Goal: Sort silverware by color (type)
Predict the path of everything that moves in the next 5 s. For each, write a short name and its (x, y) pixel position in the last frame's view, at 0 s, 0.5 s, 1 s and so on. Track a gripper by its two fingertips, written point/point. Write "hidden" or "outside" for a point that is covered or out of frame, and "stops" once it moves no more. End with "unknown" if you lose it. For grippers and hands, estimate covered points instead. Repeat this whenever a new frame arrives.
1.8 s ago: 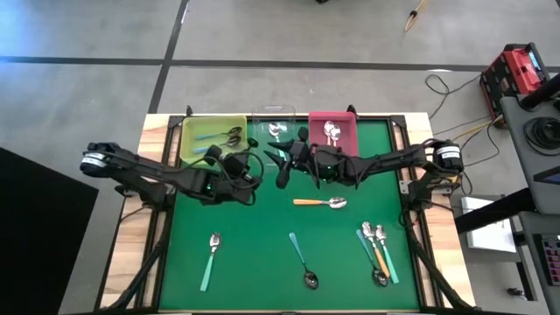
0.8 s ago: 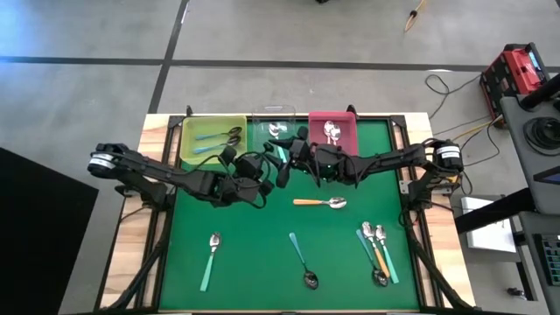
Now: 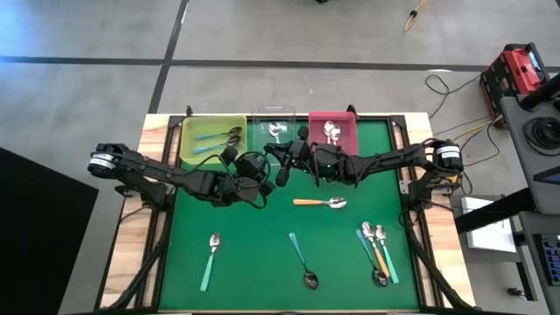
teal-handled silver spoon: (259, 157) (264, 153) (263, 134) (261, 129) (263, 133) (264, 139) (265, 145) stops
robot's left gripper: (262, 152)/(266, 156) (251, 145)/(259, 155) (232, 145)/(239, 157) (211, 143)/(217, 155) (197, 138)/(203, 151) stops
robot's right gripper: (266, 145)/(266, 145) (266, 138)/(266, 138) (267, 113)/(267, 113) (261, 98)/(261, 97) (257, 109)/(257, 109) (258, 117)/(258, 117) (260, 124)/(260, 124) stops

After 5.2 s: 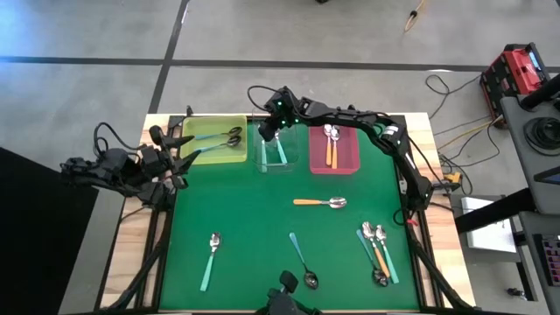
robot's left gripper: (195, 137)/(201, 150) (195, 137)/(201, 150) (195, 137)/(201, 150) (195, 137)/(201, 150) (200, 139)/(206, 151) (203, 138)/(208, 151) (219, 154)/(221, 167) (253, 170)/(255, 183) (289, 187)/(291, 200) (309, 196)/(310, 208) (314, 199)/(314, 210)
robot's right gripper: (261, 124)/(263, 122) (260, 125)/(264, 121) (260, 125)/(264, 121) (259, 122)/(262, 118) (275, 154)/(278, 150) (298, 197)/(300, 193) (318, 215)/(319, 212) (339, 217)/(339, 214) (336, 208)/(337, 205) stops

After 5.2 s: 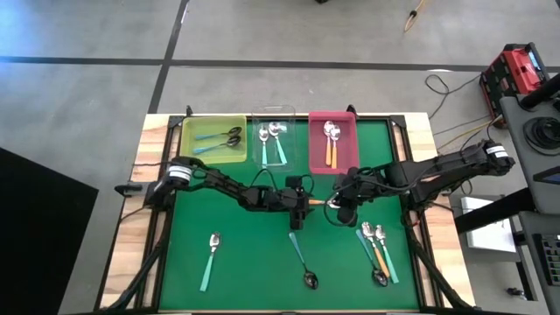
orange-handled silver spoon: (320, 202) (320, 202) (320, 202) (320, 204) (318, 197) (294, 171) (279, 153) (280, 153) (281, 153) (281, 154) (287, 152)
robot's left gripper: (314, 197)/(315, 208) (314, 196)/(314, 207) (314, 197)/(314, 207) (314, 202)/(314, 205) (314, 199)/(315, 201) (287, 171)/(288, 173) (273, 158)/(275, 160) (274, 158)/(276, 160) (275, 158)/(277, 160) (274, 158)/(277, 160) (272, 156)/(280, 164)
robot's right gripper: (334, 204)/(335, 201) (333, 204)/(334, 201) (332, 204)/(333, 201) (332, 203)/(333, 200) (327, 202)/(328, 199) (318, 195)/(318, 191) (300, 164)/(302, 162) (298, 146)/(302, 143) (288, 145)/(295, 139) (287, 139)/(287, 139) (288, 139)/(288, 139)

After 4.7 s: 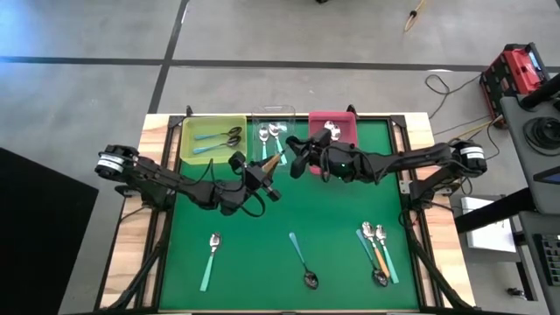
orange-handled silver spoon: (281, 154) (291, 151) (305, 144) (310, 136) (323, 132) (322, 139) (321, 142) stops
robot's left gripper: (274, 157)/(277, 160) (272, 158)/(280, 168) (263, 162)/(268, 174) (222, 156)/(225, 165) (209, 150)/(212, 159) (211, 161)/(213, 169) (215, 181)/(215, 189) (214, 181)/(214, 188) stops
robot's right gripper: (287, 140)/(288, 139) (296, 135)/(296, 135) (303, 127)/(303, 127) (307, 116)/(307, 116) (319, 112)/(319, 112) (318, 119)/(318, 119) (317, 123)/(317, 123) stops

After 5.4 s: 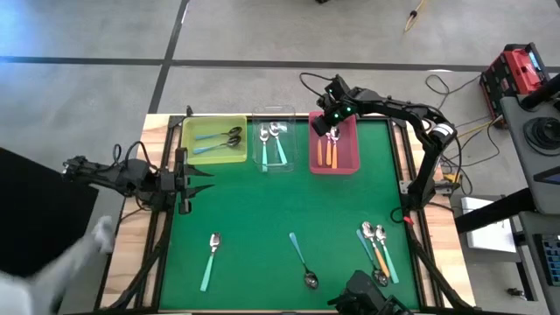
robot's left gripper: (214, 177)/(214, 184) (214, 176)/(214, 184) (214, 176)/(215, 183) (214, 176)/(214, 183) (214, 176)/(214, 183) (214, 174)/(214, 182) (223, 174)/(223, 181) (238, 188)/(239, 193) (235, 200)/(237, 205) (221, 234)/(225, 238) (212, 247)/(220, 255)
robot's right gripper: (315, 126)/(315, 125) (315, 125)/(315, 125) (315, 125)/(315, 125) (315, 126)/(316, 124) (314, 126)/(316, 124) (312, 122)/(314, 120) (301, 140)/(302, 138) (294, 177)/(294, 173) (296, 196)/(296, 192) (301, 206)/(301, 202) (302, 206)/(302, 202)

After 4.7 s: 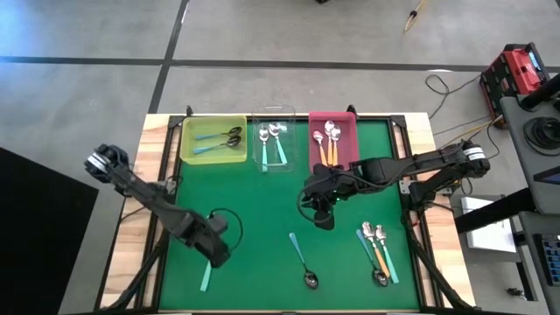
teal-handled silver spoon: (210, 262) (210, 262) (210, 262) (210, 262) (209, 261) (206, 251) (223, 215) (240, 179) (245, 188) (250, 197) (252, 196)
robot's left gripper: (213, 243)/(217, 249) (211, 249)/(220, 259) (208, 251)/(218, 260) (207, 250)/(216, 258) (208, 251)/(216, 257) (210, 251)/(211, 251) (225, 224)/(225, 224) (244, 179)/(244, 179) (247, 182)/(247, 182) (257, 195)/(257, 195) (258, 197)/(258, 197)
robot's right gripper: (302, 206)/(302, 202) (302, 206)/(302, 202) (302, 204)/(302, 201) (300, 204)/(300, 201) (299, 201)/(299, 197) (298, 201)/(298, 197) (289, 201)/(289, 198) (264, 168)/(266, 164) (255, 177)/(258, 167) (253, 196)/(251, 183) (252, 192)/(252, 190)

